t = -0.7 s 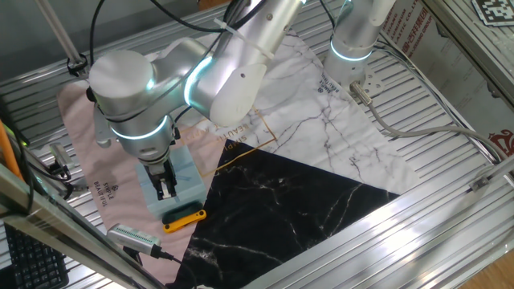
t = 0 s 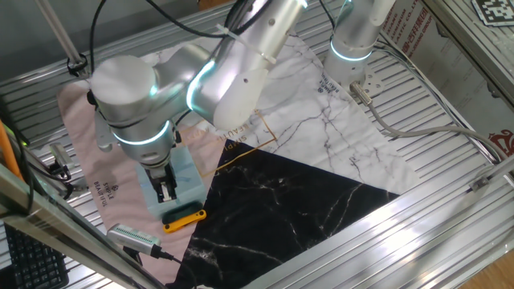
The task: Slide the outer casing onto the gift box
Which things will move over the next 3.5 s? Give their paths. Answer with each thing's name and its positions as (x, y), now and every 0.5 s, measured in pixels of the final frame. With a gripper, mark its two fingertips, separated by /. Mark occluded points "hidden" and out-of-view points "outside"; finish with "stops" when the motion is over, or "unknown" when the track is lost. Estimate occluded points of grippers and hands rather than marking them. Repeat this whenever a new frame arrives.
gripper: (173, 194)/(173, 194) (174, 198)/(174, 198) (174, 198)/(174, 198) (170, 186)/(170, 186) (160, 162)/(160, 162) (152, 150)/(152, 150) stops

